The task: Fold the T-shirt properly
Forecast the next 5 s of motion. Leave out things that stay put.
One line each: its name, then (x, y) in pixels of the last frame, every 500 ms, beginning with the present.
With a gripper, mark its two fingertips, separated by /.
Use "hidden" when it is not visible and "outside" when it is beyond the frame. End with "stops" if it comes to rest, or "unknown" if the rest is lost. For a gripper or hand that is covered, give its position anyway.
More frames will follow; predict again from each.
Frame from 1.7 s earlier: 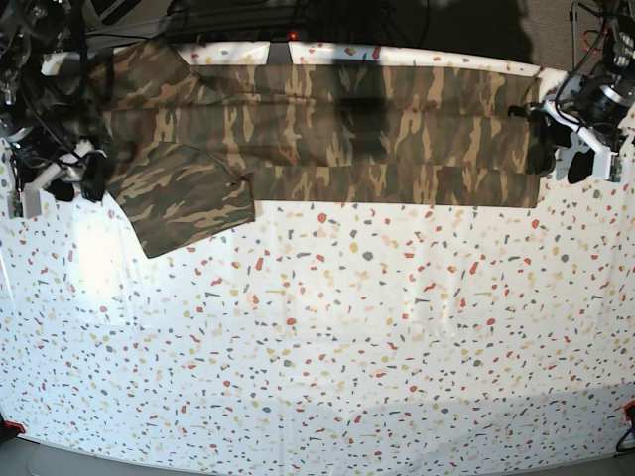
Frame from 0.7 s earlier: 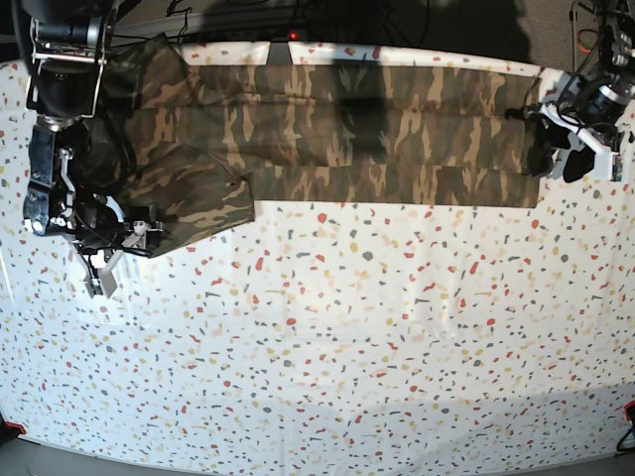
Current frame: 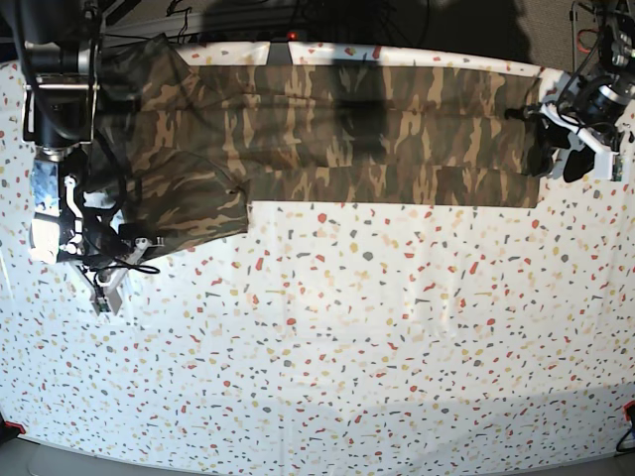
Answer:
camouflage T-shirt: (286, 138) (286, 138) (287, 135) (289, 131) (289, 130) (289, 130) (289, 130) (290, 131) (292, 132) (369, 138) (355, 136)
robot's left gripper: (560, 179)/(532, 174) (560, 179)/(532, 174) (560, 177)/(532, 172) (560, 177)/(532, 171) (560, 177)/(532, 171) (572, 181)/(544, 174) (550, 145)/(528, 142) (528, 129)/(512, 128) (522, 142)/(519, 142) (595, 171)/(593, 171) (545, 155)/(541, 154)
robot's right gripper: (160, 245)/(155, 246) (165, 259)/(164, 260) (194, 229)/(192, 231) (240, 133)/(239, 135) (246, 111)/(237, 126) (244, 152)/(232, 168) (241, 157)/(229, 172) (243, 161)/(231, 177) (243, 161)/(231, 177) (245, 164)/(233, 180) (247, 165)/(235, 180)

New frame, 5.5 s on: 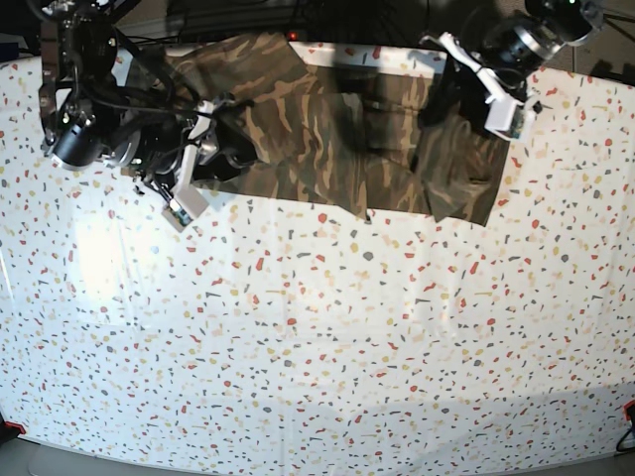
robot's left gripper: (426, 125)/(422, 122) (390, 138)/(382, 133) (399, 155)/(371, 138) (457, 179)/(427, 165) (463, 183)/(433, 170) (460, 185)/(430, 172) (459, 184)/(429, 171) (459, 183)/(430, 170) (459, 178)/(430, 165) stops
robot's right gripper: (257, 166)/(245, 181) (257, 166)/(245, 181) (257, 170)/(244, 186) (193, 163)/(180, 175) (121, 124)/(88, 145) (123, 103)/(97, 110) (158, 89)/(132, 101) (163, 96)/(138, 107) (156, 98)/(132, 110) (119, 112)/(98, 127) (131, 110)/(110, 124)

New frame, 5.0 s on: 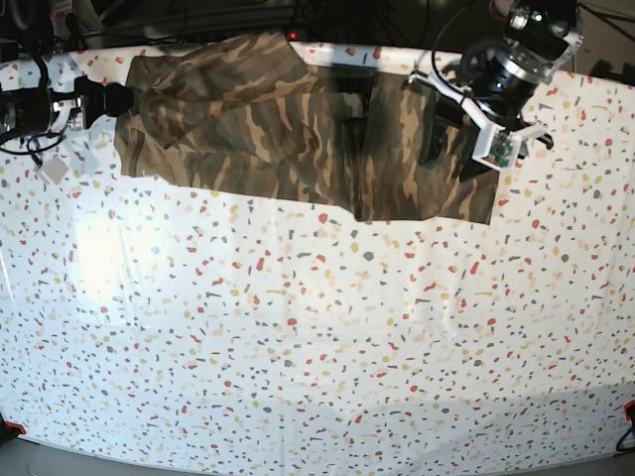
camouflage T-shirt: (314, 133) (314, 133) (314, 133) (314, 133) (315, 133) (321, 135) (307, 139) (288, 142) (295, 150) (303, 158) (311, 166)
robot's left gripper: (458, 177)/(429, 164) (459, 177)/(430, 165) (459, 177)/(430, 164) (459, 177)/(430, 164) (459, 177)/(429, 164) (459, 177)/(430, 164) (459, 176)/(430, 164) (497, 155)/(470, 145) (464, 156)/(439, 145) (398, 145)/(374, 130) (397, 150)/(373, 135)
robot's right gripper: (131, 110)/(110, 124) (144, 99)/(119, 113) (135, 107)/(111, 121) (144, 110)/(122, 123) (167, 105)/(144, 117) (174, 108)/(167, 111) (130, 144)/(129, 144) (109, 151)/(108, 152) (140, 170)/(139, 171) (208, 218)/(208, 219) (363, 187)/(362, 188)

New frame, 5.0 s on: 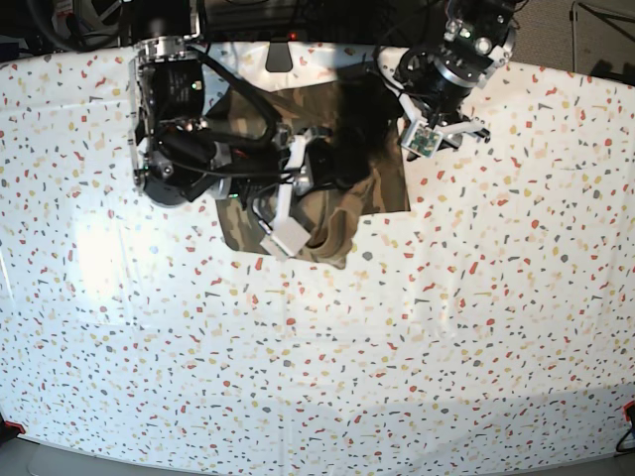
camouflage T-shirt: (311, 166) (317, 159) (327, 158) (330, 157) (330, 157) (335, 174) (341, 196) (346, 207) (351, 211) stops
robot's left gripper: (397, 150)/(373, 135) (402, 153)/(378, 139) (466, 182)/(440, 172) (502, 223)/(472, 215) (400, 139)/(375, 125) (393, 155)/(371, 147) (417, 231)/(396, 224) (407, 264)/(387, 255) (416, 245)/(393, 230) (488, 134)/(465, 124) (513, 6)/outside
robot's right gripper: (363, 187)/(362, 188) (396, 144)/(395, 145) (412, 131)/(397, 155) (416, 180)/(402, 206) (279, 220)/(278, 220) (266, 191)/(266, 191) (286, 158)/(285, 158) (332, 157)/(332, 158) (242, 168)/(242, 168) (164, 94)/(163, 94) outside

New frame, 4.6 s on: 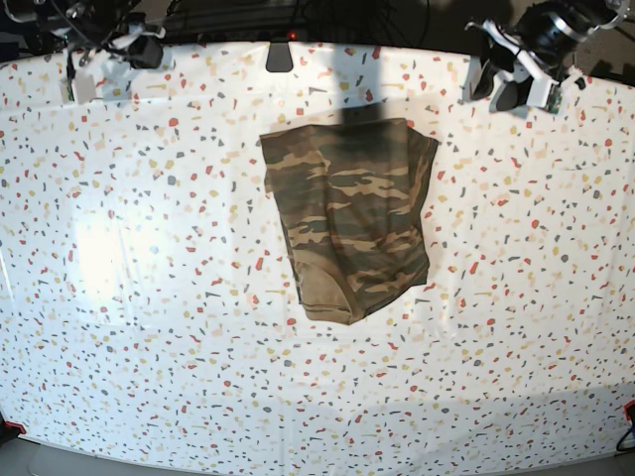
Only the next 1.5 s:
robot's left gripper: (495, 101)/(472, 90) outside outside outside
robot's right gripper: (151, 70)/(151, 70) outside outside outside

